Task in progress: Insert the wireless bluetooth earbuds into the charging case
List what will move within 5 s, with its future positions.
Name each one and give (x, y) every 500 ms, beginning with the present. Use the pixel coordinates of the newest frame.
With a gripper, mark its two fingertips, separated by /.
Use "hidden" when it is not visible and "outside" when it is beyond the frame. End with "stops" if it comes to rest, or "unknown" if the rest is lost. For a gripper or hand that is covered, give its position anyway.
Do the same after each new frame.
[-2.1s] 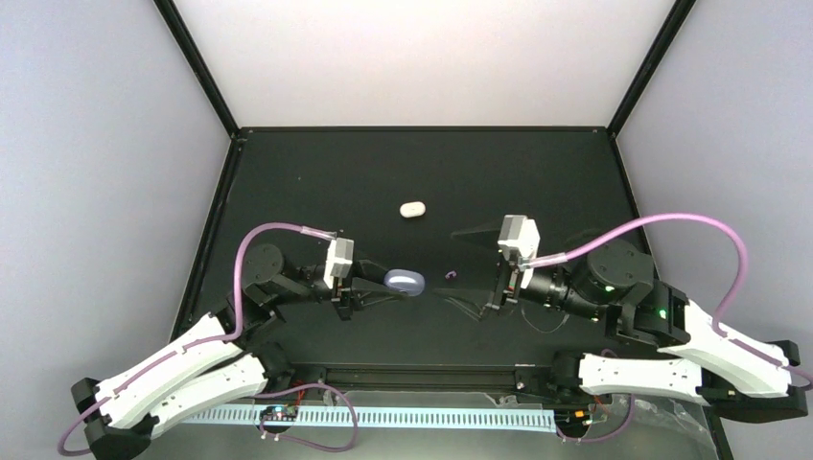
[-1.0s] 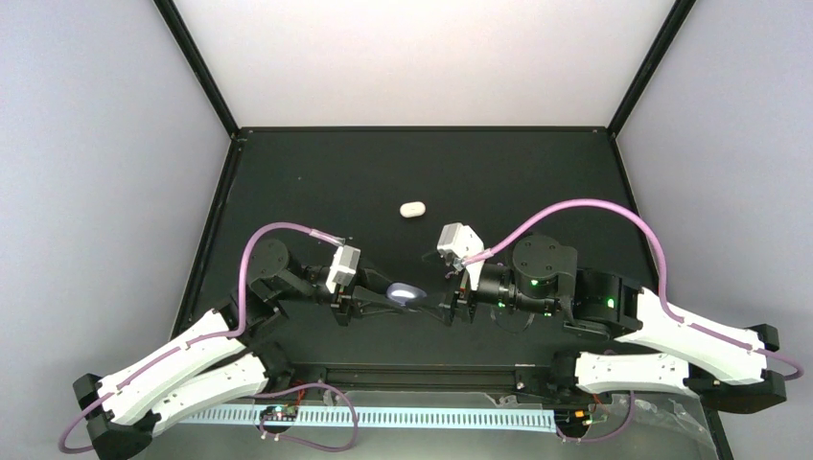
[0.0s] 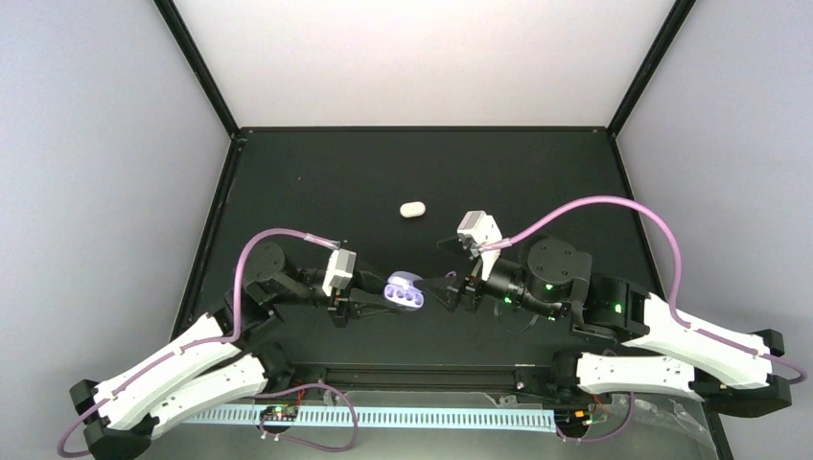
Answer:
lavender charging case: (404, 291) (398, 288) (389, 296) stops
left gripper: (401, 288)/(403, 309) (397, 284)/(398, 305) (387, 294)/(391, 313) stops
right gripper: (414, 283)/(437, 241) (431, 277)/(451, 242) (451, 280)/(456, 270) (443, 277)/(448, 268) (435, 272)/(440, 263) (443, 274)/(447, 265) (446, 271)/(448, 263) (453, 267)/(456, 258) (451, 271)/(452, 264) (451, 276)/(454, 268) (456, 284)/(458, 275)

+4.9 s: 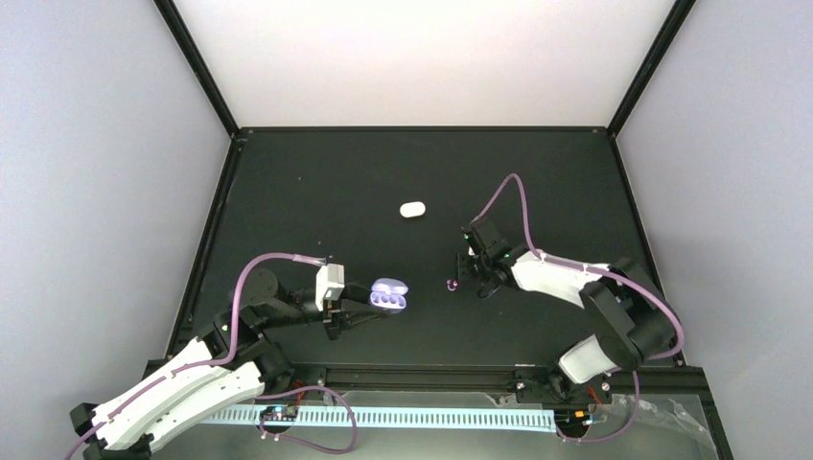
right gripper: (455, 283)/(457, 274) (464, 291)/(464, 281) (449, 295)/(448, 285) (437, 289)/(433, 281) (437, 292)/(432, 283) (436, 293)/(431, 284) (433, 292)/(427, 283) (433, 292)/(426, 283) (436, 292)/(430, 284) stops

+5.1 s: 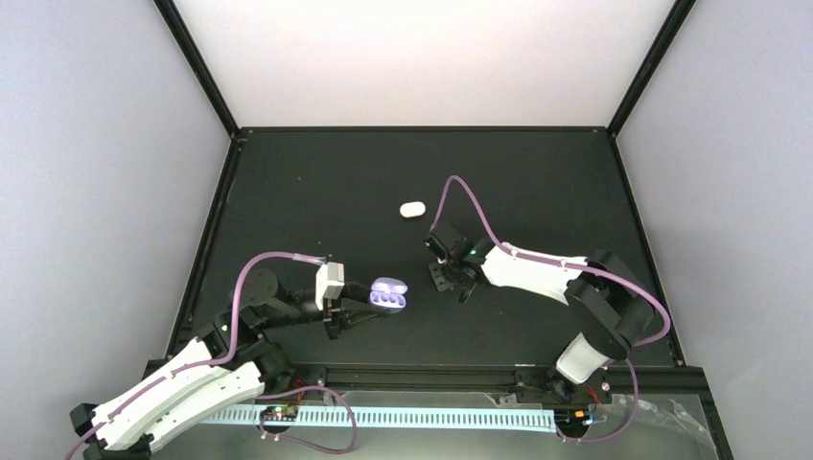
purple clip earbud: hidden (451, 285) (450, 285) hidden hidden (441, 283) (440, 284) (437, 285) (433, 288) hidden hidden
right gripper: (440, 292)/(433, 285) (440, 287)/(434, 280) (445, 287)/(440, 281) (439, 290)/(435, 283) (430, 288)/(429, 281) (436, 280)/(433, 274) (445, 283)/(439, 277) (441, 286)/(435, 280) (437, 289)/(430, 283) (444, 294)/(437, 289) (459, 276)/(453, 271)

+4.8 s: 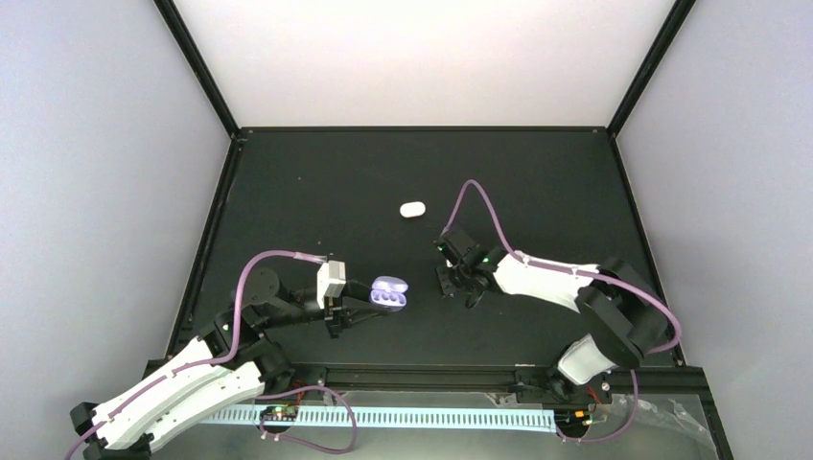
lavender charging case: (390, 294) (394, 261) (424, 214) (449, 175) (429, 179) stops
purple clip earbud: hidden (481, 211) (491, 188) (494, 171) (467, 181) (453, 177) (445, 177) (437, 184) (423, 188) stops
left gripper: (389, 291)/(393, 310) (392, 262)/(398, 277) (421, 217)/(429, 231) (445, 179)/(455, 193) (425, 183)/(437, 197) stops
right gripper: (450, 297)/(442, 294) (477, 232)/(475, 225) (493, 192)/(493, 184) (498, 170)/(499, 162) (472, 180)/(474, 173) (457, 176)/(460, 170) (448, 177)/(452, 171) (439, 183)/(444, 176) (426, 186)/(431, 181) (422, 184)/(427, 179) (422, 180)/(427, 175)

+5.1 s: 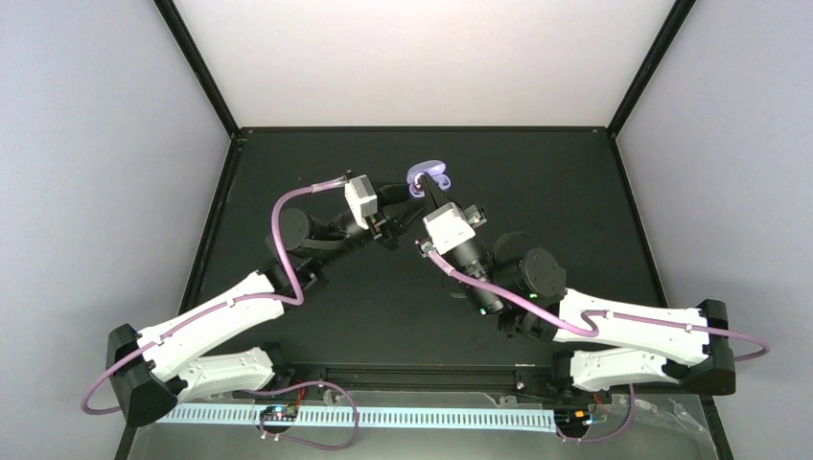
lavender charging case: (428, 179) (431, 177) (428, 173) (426, 171) (422, 191) (424, 232) (419, 251) (410, 261) (401, 272) (397, 277) (396, 278)
purple clip earbud: (420, 182) (419, 182) (418, 180) (418, 178) (412, 199) (414, 239) (409, 257) (400, 267) (391, 277) (387, 282) (386, 283)
left gripper: (424, 184)/(434, 198) (426, 182)/(437, 196) (423, 178)/(434, 192) (421, 176)/(432, 190) (418, 195)/(427, 212) (423, 233)/(428, 253) (418, 250)/(421, 271) (409, 261)/(412, 282) (400, 271)/(403, 292) (396, 276)/(398, 298) (395, 277)/(399, 299)
right gripper: (422, 179)/(427, 174) (419, 179)/(426, 174) (420, 179)/(427, 174) (419, 181)/(431, 176) (458, 175)/(497, 149) (457, 220)/(504, 169) (465, 239)/(504, 193) (481, 246)/(508, 212) (496, 252)/(512, 231) (505, 263)/(514, 244) (504, 270)/(511, 249)

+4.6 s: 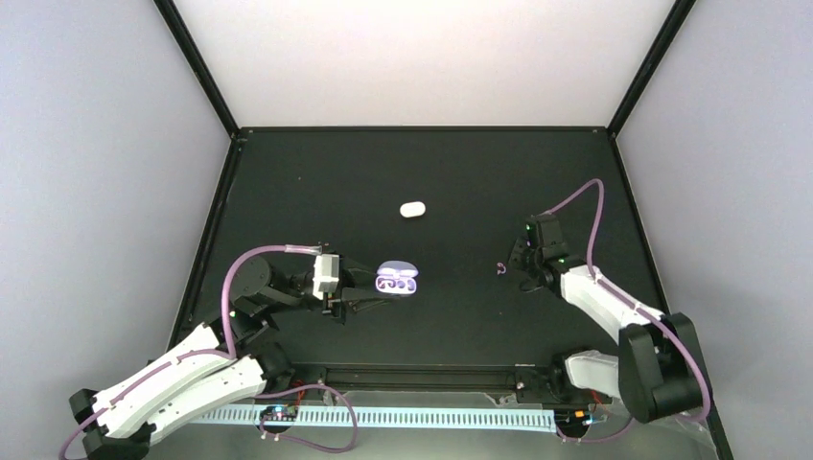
purple clip earbud: (500, 268) (500, 268) hidden hidden (492, 262) (492, 262) (488, 265) (482, 270) (477, 275) stops
right gripper: (507, 266)/(514, 247) (503, 272)/(509, 250) (495, 268)/(502, 249) (487, 264)/(494, 248) (479, 246)/(487, 233) (483, 259)/(486, 241) (477, 263)/(482, 246) (471, 266)/(475, 250) (471, 264)/(472, 249) (456, 275)/(455, 260) (452, 276)/(451, 260)

